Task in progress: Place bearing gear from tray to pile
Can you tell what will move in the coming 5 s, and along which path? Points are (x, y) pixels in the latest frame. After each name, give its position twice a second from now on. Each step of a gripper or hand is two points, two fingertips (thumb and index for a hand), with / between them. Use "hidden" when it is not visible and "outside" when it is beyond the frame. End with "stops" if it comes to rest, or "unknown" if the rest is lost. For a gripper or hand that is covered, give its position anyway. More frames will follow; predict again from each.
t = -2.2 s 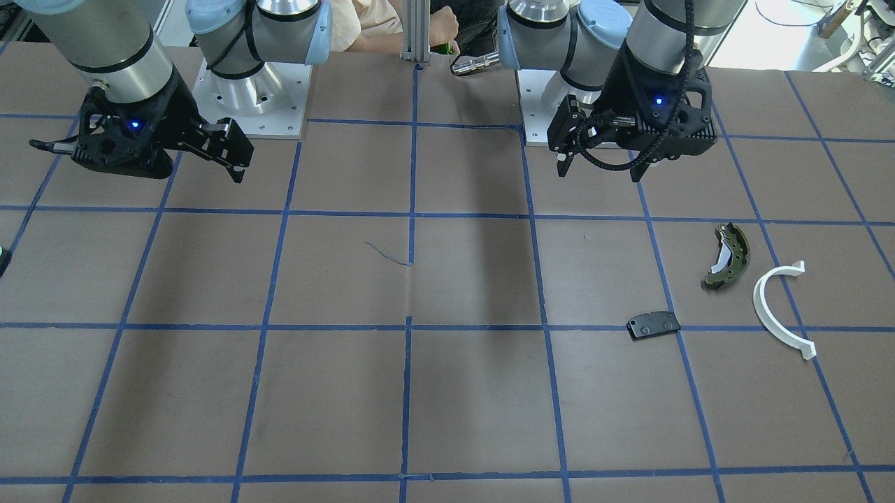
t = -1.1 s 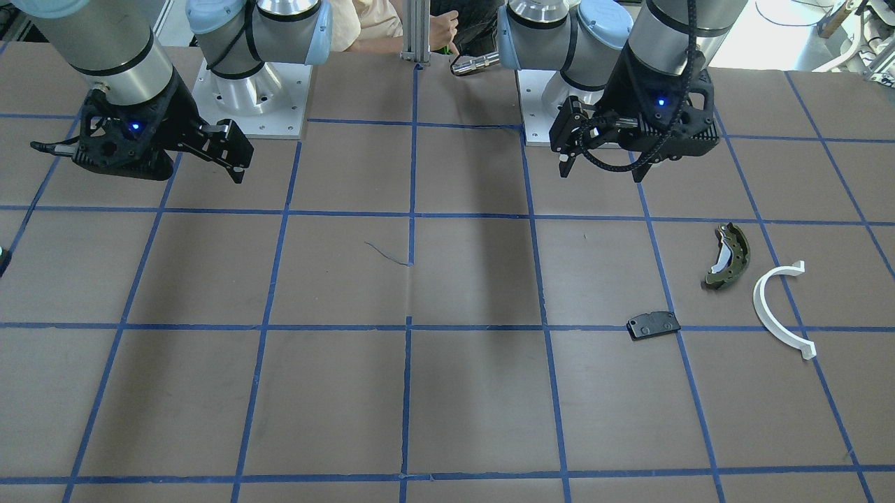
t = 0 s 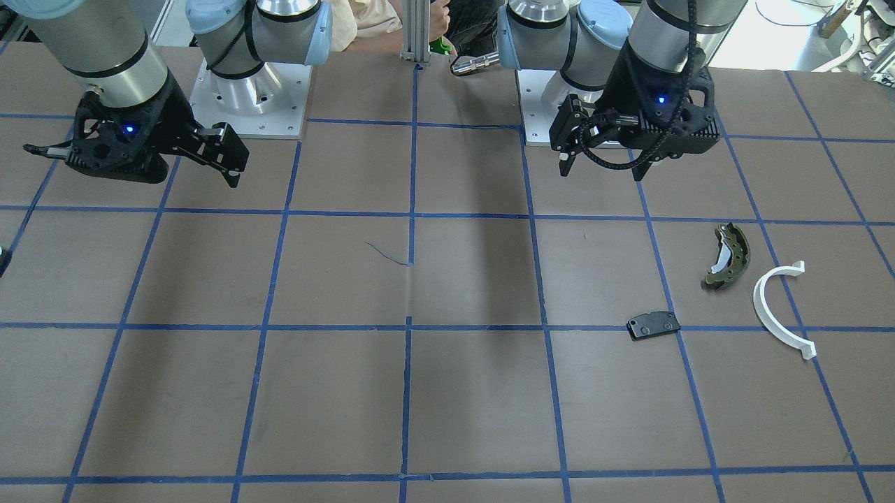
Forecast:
human hand: (445, 6)/(447, 20) (439, 9)/(441, 24) (437, 11)/(438, 26) (442, 9)/(443, 25) (447, 8)/(447, 24) (450, 10)/(450, 27) (452, 14)/(453, 30) (452, 14)/(458, 28) (454, 17)/(462, 31) (457, 21)/(465, 38) (460, 25)/(467, 44)
robot's right gripper: (230, 183)/(165, 176) (138, 197)/(73, 181) (45, 216)/outside outside outside outside outside outside outside outside outside

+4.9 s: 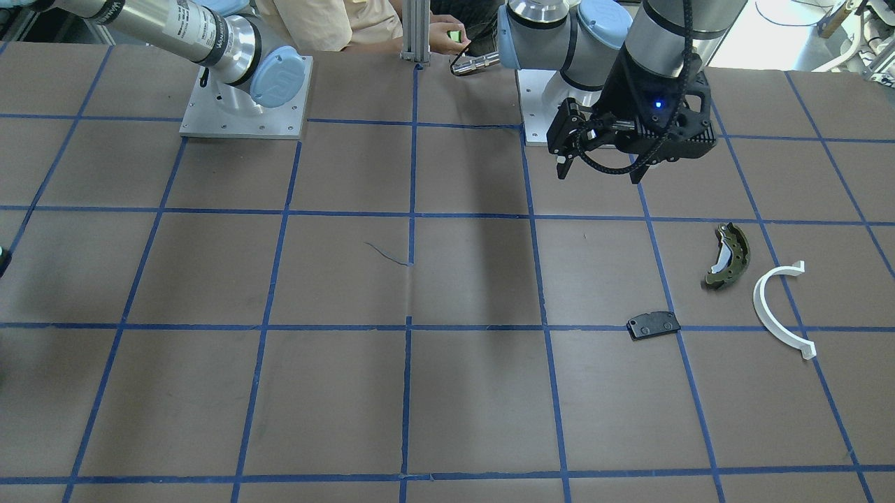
human hand: (460, 25)/(467, 45) (459, 26)/(469, 42) (459, 26)/(472, 39) (465, 20)/(479, 31) (470, 22)/(484, 33) (472, 25)/(486, 38) (474, 13)/(484, 24) (475, 6)/(482, 17) outside outside outside
robot's right gripper: outside outside outside outside (139, 286)/(123, 285) (273, 275)/(259, 271) (373, 286)/(360, 281) (431, 291)/(420, 287) (458, 292)/(447, 287) (461, 295)/(431, 283) (400, 290)/(350, 275)

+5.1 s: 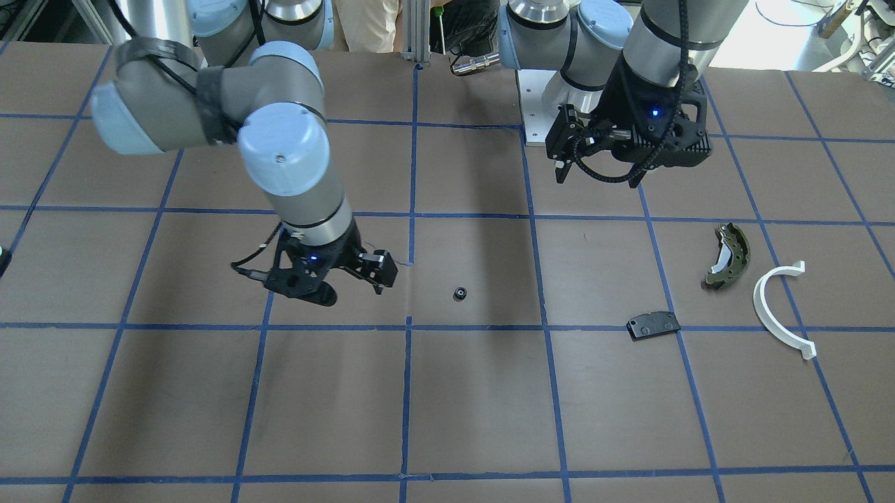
robot's left gripper: (627, 182)/(562, 178) (603, 225)/(545, 222) (557, 275)/(508, 276) (503, 282)/(457, 284) (490, 288)/(444, 290) (485, 295)/(446, 297) (473, 299)/(458, 300) (488, 312)/(473, 312) (559, 313)/(543, 313) (632, 296)/(616, 294) (660, 280)/(645, 278)
robot's right gripper: (381, 288)/(329, 275) (226, 280)/(163, 277) (69, 268)/(0, 273) outside outside outside outside outside outside outside outside

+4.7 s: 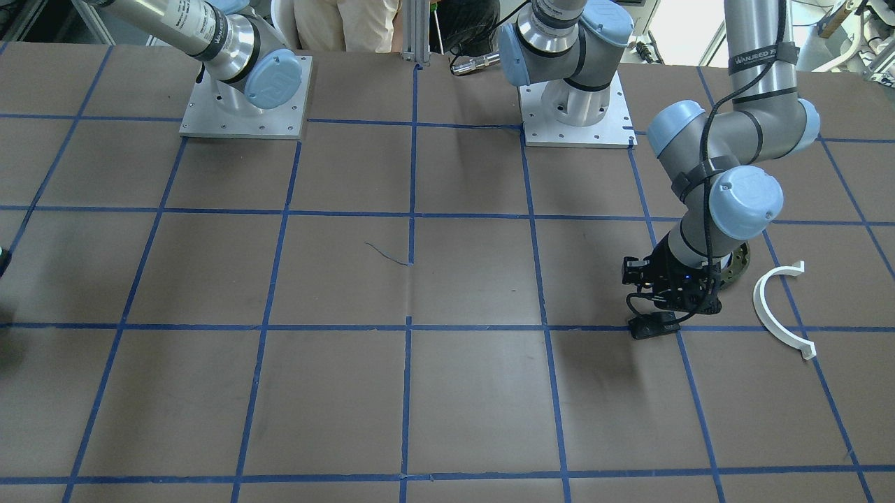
robot's left gripper: (648, 290)/(632, 288) (662, 279)/(646, 277) (682, 280)/(635, 272) (680, 276)/(633, 269) (681, 233)/(625, 228) (643, 192)/(581, 183) (635, 163)/(571, 159) (629, 166)/(563, 163) (628, 188)/(560, 183) (622, 192)/(556, 187) (567, 235)/(510, 233)
robot's right gripper: outside outside outside (88, 264)/(73, 265) (250, 252)/(237, 250) (361, 256)/(349, 254) (416, 265)/(405, 262) (446, 271)/(435, 269) (461, 279)/(423, 274) (405, 269)/(354, 265) (303, 238)/(247, 235)

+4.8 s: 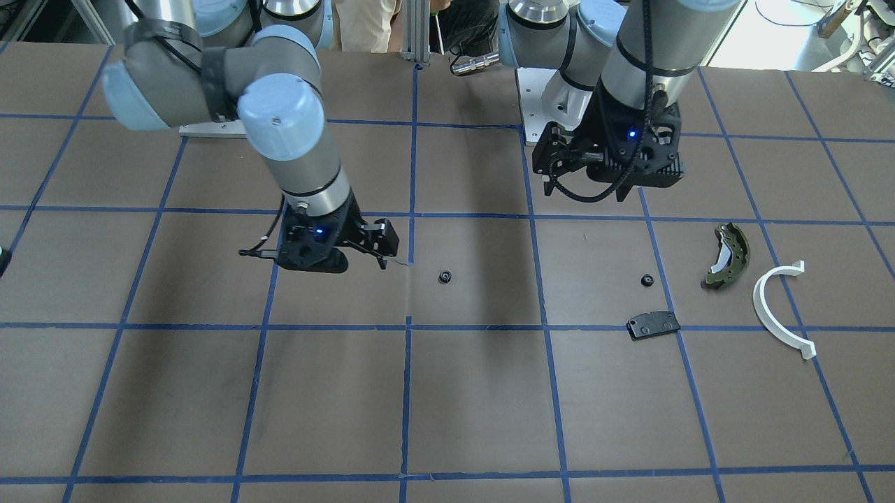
small black bearing gear: (445, 277) hidden hidden hidden hidden hidden hidden hidden hidden hidden (667, 282)
robot's left gripper: (595, 210)/(533, 206) (533, 268)/(481, 268) (481, 272)/(433, 272) (470, 267)/(423, 265) (469, 271)/(424, 270) (456, 274)/(436, 275) (454, 284)/(442, 284) (546, 287)/(533, 287) (648, 278)/(635, 277) (681, 279)/(669, 277) (678, 276)/(665, 274)
robot's right gripper: (341, 253)/(286, 250) (266, 201)/(207, 197) (240, 179)/(176, 172) (241, 179)/(176, 170) (252, 184)/(187, 176) stops

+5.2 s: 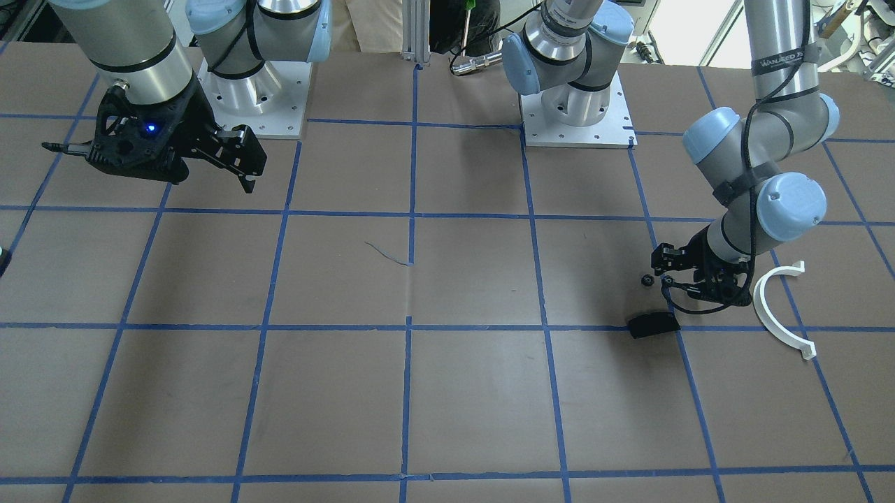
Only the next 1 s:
robot's left gripper: (687, 276)/(657, 271) (715, 275)/(663, 265) (670, 236)/(606, 232)

